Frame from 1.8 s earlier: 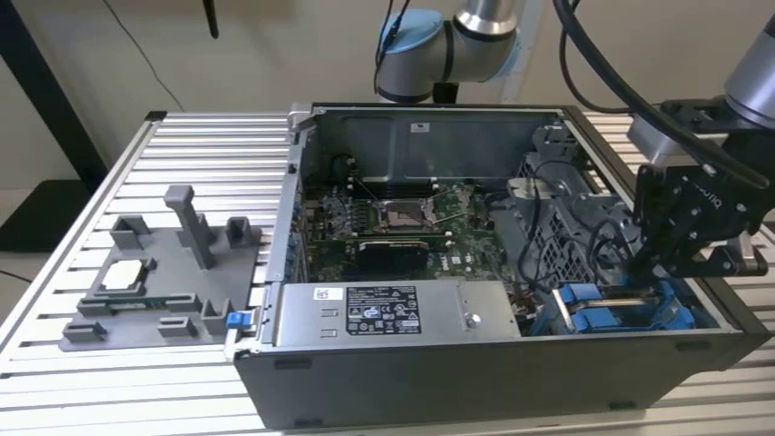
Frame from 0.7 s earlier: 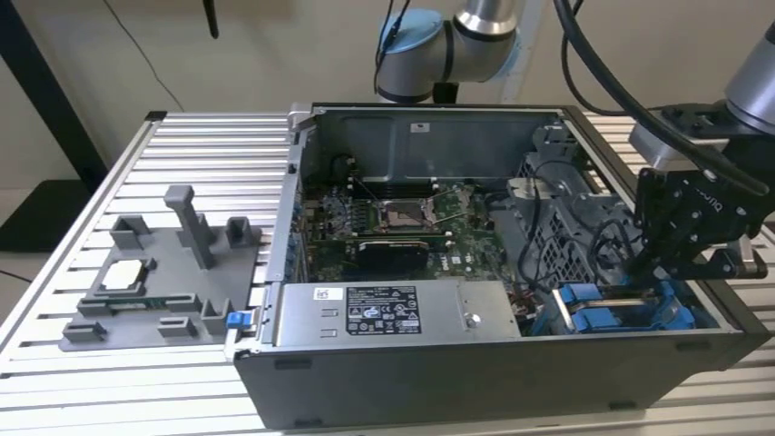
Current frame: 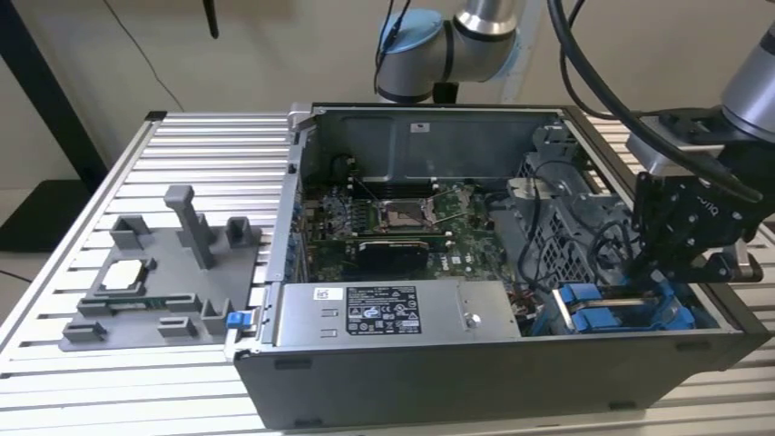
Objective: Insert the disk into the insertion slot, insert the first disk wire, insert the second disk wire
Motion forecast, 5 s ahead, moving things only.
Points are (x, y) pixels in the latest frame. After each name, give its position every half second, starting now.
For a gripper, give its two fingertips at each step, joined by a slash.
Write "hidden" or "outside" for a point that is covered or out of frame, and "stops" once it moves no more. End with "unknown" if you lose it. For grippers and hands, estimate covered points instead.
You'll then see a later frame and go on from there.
black disk cable: (607, 248) (607, 248) (607, 248) (608, 247) (611, 245) (614, 244) (617, 243) stops
gripper: (641, 279)/(641, 279) (624, 242)/(671, 310) (628, 236)/(676, 305) (632, 229)/(683, 298) (636, 224)/(687, 293) (638, 220)/(691, 289) (640, 217)/(693, 286) (642, 214)/(697, 283) (645, 210)/(700, 279) stops

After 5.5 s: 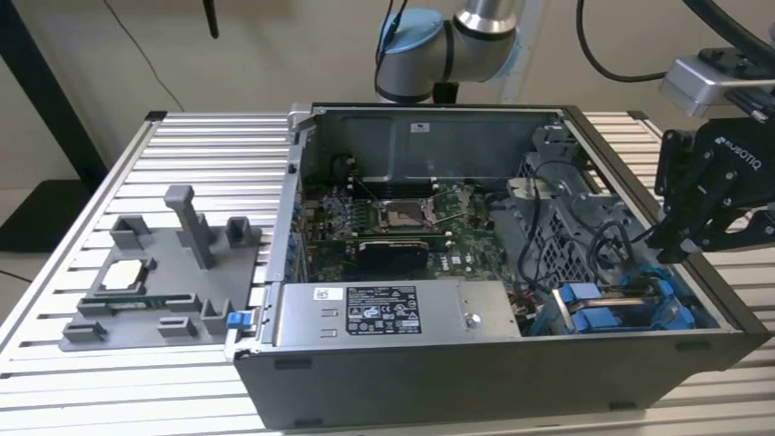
gripper: (648, 208)/(704, 277) (650, 208)/(706, 276) (652, 202)/(709, 270) (653, 197)/(710, 264) (656, 194)/(713, 261) (660, 192)/(718, 257) (664, 190)/(722, 255) (668, 190)/(726, 254) (668, 191)/(726, 255) (666, 193)/(724, 257) (683, 232)/(683, 232)

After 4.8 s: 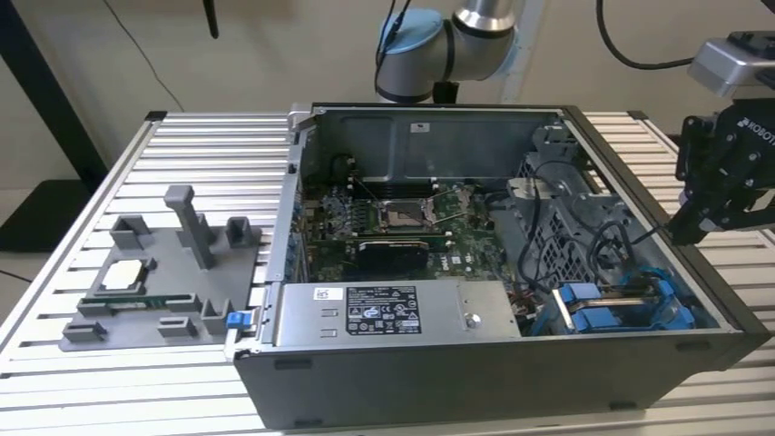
black disk cable: (630, 241) (630, 241) (630, 241) (630, 241) (630, 241) (627, 239) (622, 235) (613, 231) (603, 228) (592, 226) (586, 225)
gripper: (669, 201)/(713, 251) (683, 232)/(683, 232) (683, 232)/(683, 232) (683, 232)/(683, 232) (683, 232)/(683, 232) (681, 231)/(681, 231) (675, 228)/(675, 228) (661, 226)/(661, 226) (644, 225)/(644, 225) (624, 225)/(624, 225) (610, 226)/(610, 226)

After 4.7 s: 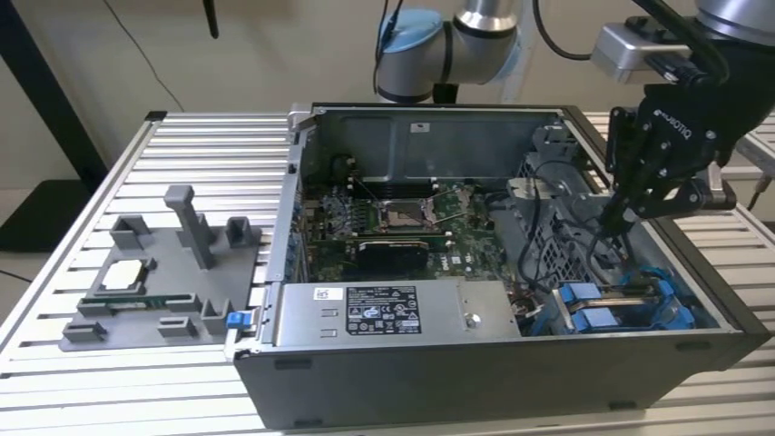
black disk cable: (587, 225) (586, 225) (585, 226) (585, 226) (586, 230) (586, 231) (586, 231) (586, 233) (587, 235) (588, 238) (589, 242)
gripper: (615, 226)/(615, 226) (610, 226)/(610, 226) (610, 226)/(610, 226) (610, 229)/(610, 229) (612, 235)/(612, 235) (612, 237)/(612, 237) (612, 238)/(612, 238) (613, 240)/(613, 240) (613, 246)/(613, 246) (615, 251)/(615, 251) (617, 256)/(617, 256)

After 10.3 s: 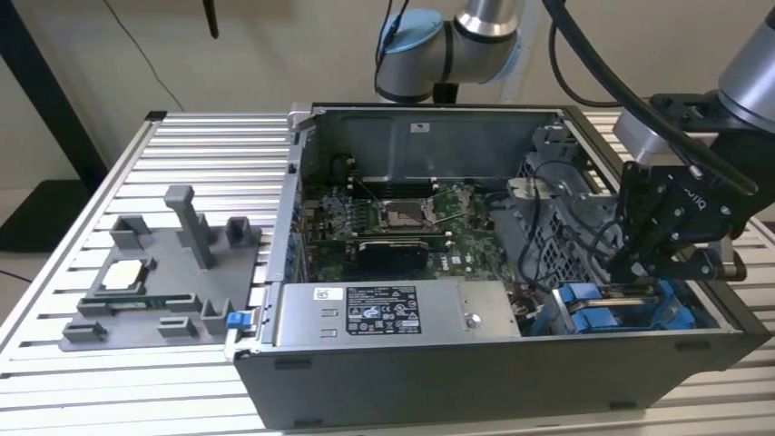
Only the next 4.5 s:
gripper: (621, 273)/(621, 273) (624, 275)/(624, 275) (626, 276)/(626, 276) (625, 275)/(625, 275) (625, 275)/(625, 275) (624, 276)/(624, 276) (623, 278)/(623, 278) (618, 272)/(627, 288) (614, 231)/(658, 304) (620, 222)/(666, 295)

